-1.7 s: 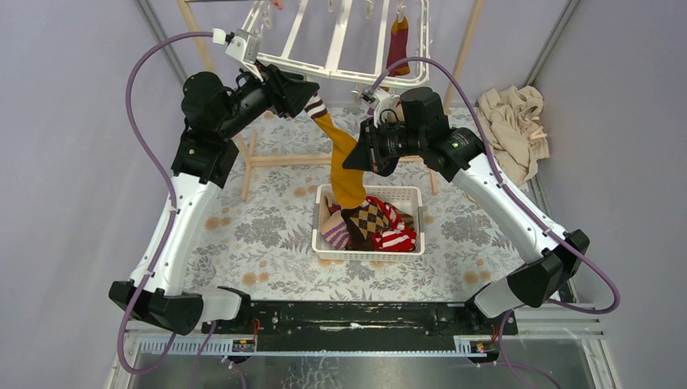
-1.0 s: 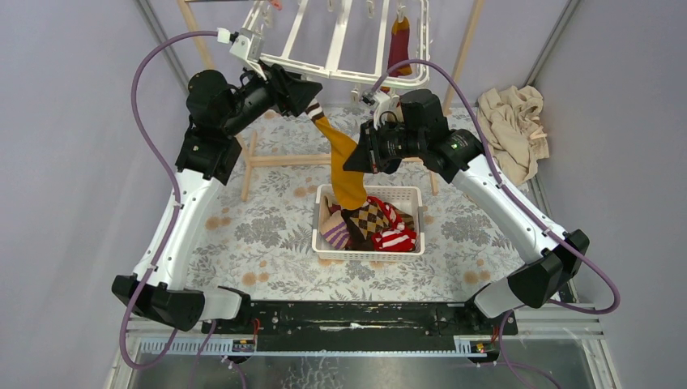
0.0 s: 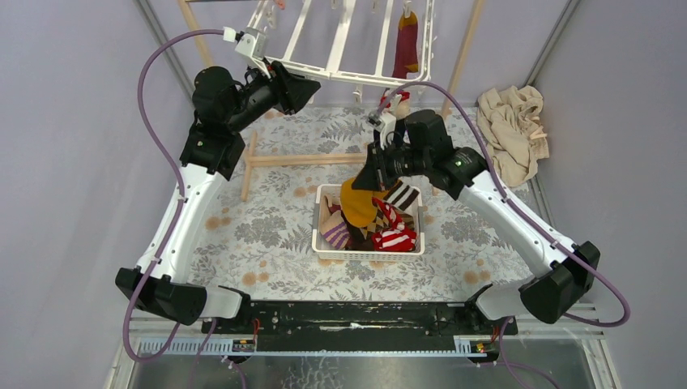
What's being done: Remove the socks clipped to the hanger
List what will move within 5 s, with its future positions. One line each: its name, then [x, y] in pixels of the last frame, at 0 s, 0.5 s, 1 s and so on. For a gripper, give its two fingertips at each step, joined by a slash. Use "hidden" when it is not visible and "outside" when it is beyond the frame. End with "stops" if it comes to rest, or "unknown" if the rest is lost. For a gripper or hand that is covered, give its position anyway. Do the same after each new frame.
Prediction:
mustard yellow sock: [371, 200] [371, 213] [379, 223] [385, 226] [388, 226] [391, 226] stops
maroon sock with purple stripes: [405, 59] [402, 61] [400, 63] [395, 64] [397, 64] [396, 65] [398, 64] [397, 65] [392, 66] [394, 66] [399, 65]
robot's left gripper: [306, 76]/[315, 79] [295, 80]/[314, 89] [285, 104]/[304, 114] [281, 124]/[299, 134] [285, 142]/[301, 152] [285, 149]/[307, 159] [285, 150]/[307, 160] [285, 151]/[307, 161] [287, 152]/[308, 161] [296, 159]/[316, 166] [301, 159]/[319, 166]
robot's right gripper: [354, 185]/[354, 185] [364, 209]/[364, 209] [390, 218]/[390, 218] [407, 219]/[409, 219] [396, 210]/[415, 205] [380, 216]/[395, 209] [380, 236]/[395, 231] [380, 215]/[397, 209] [389, 189]/[405, 184] [394, 174]/[407, 171] [387, 181]/[397, 176]

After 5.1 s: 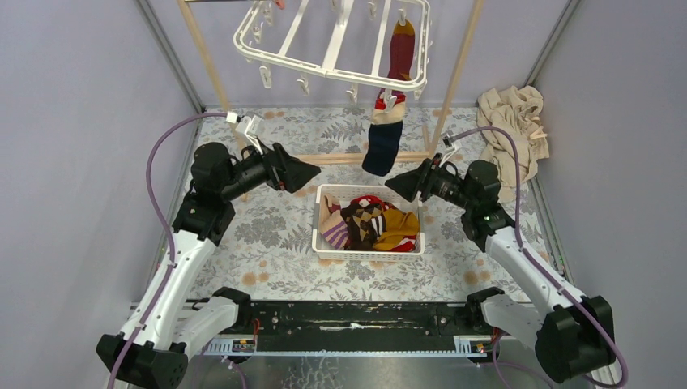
navy sock with red and beige cuff: [384, 135] [384, 135] [387, 135] [388, 135] [387, 135] [385, 138] [383, 140] [390, 143] [397, 140] stops
robot's left gripper: [301, 159]/[319, 167] [299, 163]/[318, 170] [299, 164]/[318, 171] [301, 165]/[320, 172] [302, 165]/[321, 172] [304, 165]/[323, 173] [305, 164]/[323, 172] [328, 160]/[346, 171] [343, 150]/[363, 163] [356, 142]/[379, 156] [365, 143]/[390, 158]
robot's right gripper: [387, 181]/[396, 176] [380, 173]/[386, 170] [379, 173]/[384, 170] [402, 161]/[412, 158] [397, 157]/[398, 157] [377, 157]/[378, 154] [380, 157]/[380, 157] [389, 161]/[389, 161] [399, 158]/[399, 158] stops

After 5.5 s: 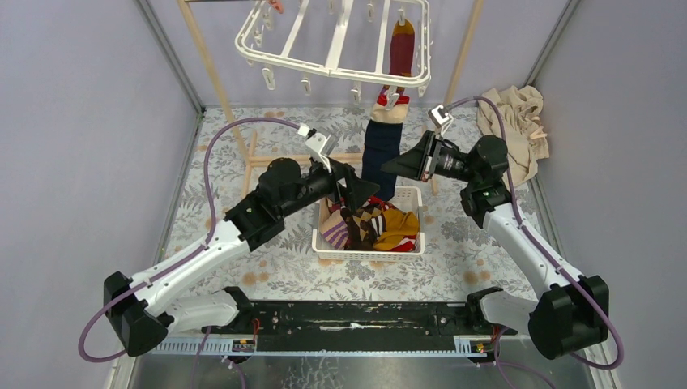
navy sock with red and beige cuff: [383, 146] [380, 146] [376, 144] [371, 142] [367, 139] [364, 139] [361, 141] [360, 146] stops
robot's left gripper: [356, 169]/[379, 184] [373, 174]/[379, 179] [378, 173]/[378, 173] [368, 168]/[368, 168] [363, 165]/[363, 165] [360, 165]/[360, 165] [353, 166]/[353, 166] [351, 173]/[351, 173] stops
robot's right gripper: [381, 166]/[381, 166] [376, 168]/[376, 168] [376, 165]/[376, 165] [375, 167]/[376, 168] [376, 169]/[377, 170] [376, 169]/[378, 170] [386, 139]/[394, 132] [383, 121]/[394, 111] [390, 101]/[395, 93] [394, 97]/[397, 86] [381, 102]/[385, 91]

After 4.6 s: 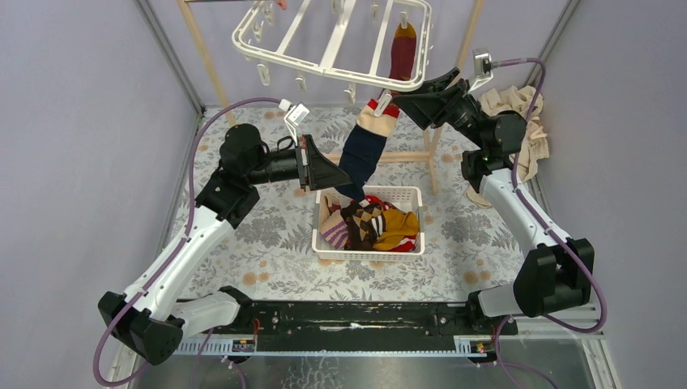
navy sock with red and beige cuff: [364, 149] [364, 150] [360, 158] [353, 177] [348, 200] [350, 215] [359, 224] stops
robot's left gripper: [353, 177]/[353, 177] [353, 178]/[353, 178] [352, 179]/[352, 179] [352, 179]/[352, 179] [352, 187]/[352, 187] [358, 208]/[358, 208] [368, 226]/[370, 226] [373, 232]/[379, 233] [373, 218]/[392, 224] [363, 211]/[383, 220] [350, 206]/[372, 215]
robot's right gripper: [394, 97]/[397, 86] [380, 103]/[384, 91] [382, 96]/[384, 90] [383, 93]/[384, 90] [381, 134]/[387, 128] [389, 172]/[400, 169] [391, 188]/[404, 185] [392, 194]/[405, 191] [394, 196]/[407, 193] [395, 198]/[408, 195] [392, 203]/[404, 203]

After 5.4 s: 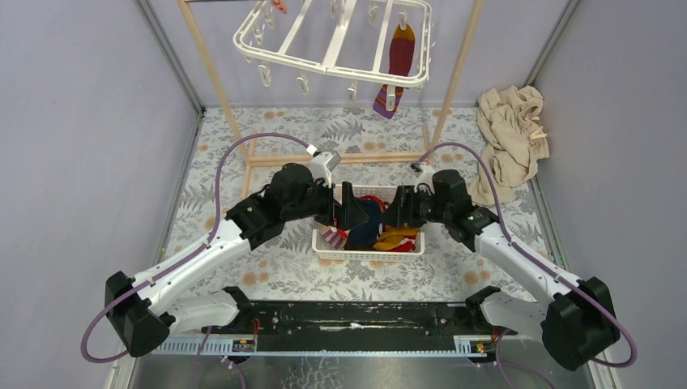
mustard yellow sock: [395, 228] [395, 228] [403, 225] [408, 223] stops
navy sock with red and beige cuff: [359, 222] [359, 222] [368, 218] stops
maroon sock with purple stripes: [397, 70] [399, 69] [398, 70] [398, 69] [397, 70] [398, 70] [399, 70] [400, 70] [402, 72] [404, 79] [417, 92]
robot's left gripper: [345, 209]/[368, 217] [338, 207]/[361, 215] [333, 207]/[358, 214] [333, 207]/[357, 214] [331, 207]/[356, 215] [328, 209]/[353, 217] [328, 209]/[353, 218] stops
robot's right gripper: [378, 219]/[391, 218] [363, 228]/[379, 223] [379, 226]/[397, 221] [372, 204]/[392, 194] [416, 134]/[439, 129] [431, 85]/[445, 80] [420, 80]/[430, 73] [421, 72]/[428, 66] [412, 81]/[417, 77] [384, 101]/[389, 96] [367, 100]/[373, 93]

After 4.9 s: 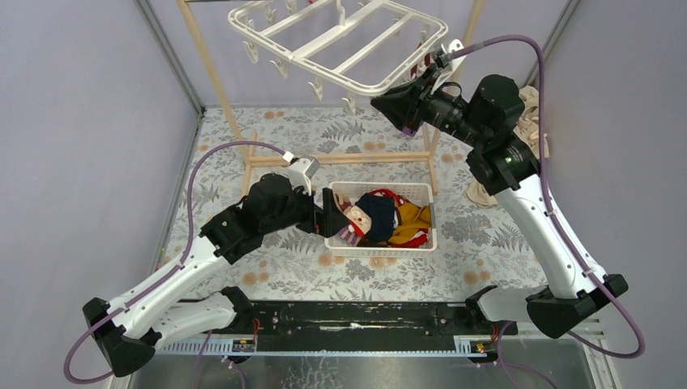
maroon sock with purple stripes: [418, 90] [413, 105] [411, 122] [407, 134] [408, 133] [408, 131] [411, 128] [416, 126] [419, 124] [423, 119] [401, 133]
robot's right gripper: [372, 100]/[378, 94] [338, 104]/[344, 97] [306, 103]/[313, 96] [292, 107]/[299, 100] [292, 118]/[308, 101] [380, 115]/[405, 98] [436, 132]/[459, 135] [419, 119]/[440, 118] [417, 111]/[426, 111] [428, 105]/[428, 105] [400, 119]/[400, 119]

